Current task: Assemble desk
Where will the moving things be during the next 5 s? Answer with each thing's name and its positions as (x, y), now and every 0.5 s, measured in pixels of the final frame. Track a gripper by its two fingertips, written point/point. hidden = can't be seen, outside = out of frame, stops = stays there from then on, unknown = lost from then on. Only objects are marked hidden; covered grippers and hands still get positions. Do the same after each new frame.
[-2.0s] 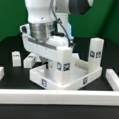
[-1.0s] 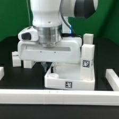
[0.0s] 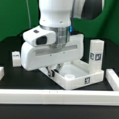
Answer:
white desk top with attached legs: (72, 71) (67, 70) (68, 72) (65, 72) (62, 72) (71, 76) (78, 78) (77, 78) (77, 78) (77, 78) (76, 78)
gripper: (52, 75)/(54, 74) (51, 76)/(52, 75) (63, 81)/(64, 80) (63, 82)/(64, 81) (69, 85)/(69, 83) (78, 87)/(78, 86) (86, 90)/(86, 89) (80, 88)/(80, 78) (68, 73)/(70, 61) (60, 74)/(63, 62) (52, 74)/(57, 63)

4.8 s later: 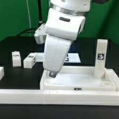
white desk top with attached legs: (77, 78) (75, 77) (72, 77) (71, 77) stops
gripper: (53, 74)/(57, 62) (36, 74)/(47, 64) (26, 72)/(44, 65) (5, 64)/(26, 60) (3, 63)/(25, 61) (3, 61)/(24, 62) outside/(18, 61) (7, 61)/(22, 62) (11, 60)/(26, 62) (14, 60)/(29, 61) (16, 62)/(31, 63)

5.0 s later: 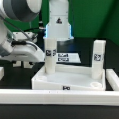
white desk leg: (30, 60) (30, 60) (30, 60) (30, 60) (30, 60) (30, 60) (29, 59) (28, 53) (28, 49) (26, 50) (22, 49)
gripper: (16, 62)/(31, 63) (18, 60)/(32, 61) (16, 62)/(31, 63) (19, 63)/(33, 65) (19, 63)/(33, 65) (23, 64)/(29, 64) (22, 64)/(28, 64) (21, 54)/(28, 54) (20, 53)/(28, 53) (17, 50)/(25, 50) (15, 36)/(24, 35)

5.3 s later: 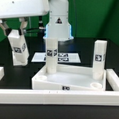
white desk leg: (19, 47) (28, 46) (38, 46) (59, 50) (80, 54) (96, 57) (101, 58) (100, 60) (99, 62) (99, 64) (99, 65)
gripper: (12, 35)/(22, 34) (23, 32)/(33, 31) (32, 31)/(42, 31) (64, 34)/(75, 34) (72, 36)/(84, 35) (90, 37)/(102, 35) (97, 39)/(109, 38) (96, 41)/(108, 40) (95, 43)/(107, 42) (95, 44)/(107, 43) (96, 46)/(107, 46)

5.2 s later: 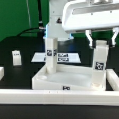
gripper: (96, 47)/(108, 47) (96, 47)/(108, 47) (88, 47)/(115, 46) (87, 35)/(115, 33) (82, 41)/(109, 40) (78, 40)/(105, 41) (89, 42)/(115, 45) (90, 45)/(116, 48) (88, 49)/(113, 52) (95, 50)/(106, 51) (95, 50)/(106, 52)

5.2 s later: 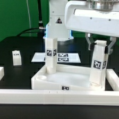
white desk top with attached legs: (71, 77) (72, 76) (72, 77) (73, 77) (73, 77) (73, 77) (73, 77) (73, 77) (69, 75) (69, 76) (71, 76)
white desk leg: (99, 65) (100, 65) (101, 66) (101, 66) (101, 66) (101, 66) (101, 66) (99, 66) (96, 65) (97, 66) (97, 66)
gripper: (95, 50)/(105, 52) (96, 51)/(103, 53) (96, 50)/(102, 54) (92, 49)/(109, 55) (89, 50)/(113, 55) (93, 52)/(118, 54) (93, 53)/(117, 53) (89, 54)/(107, 53) (93, 53)/(103, 53) (92, 53)/(104, 53) (93, 54)/(105, 56)

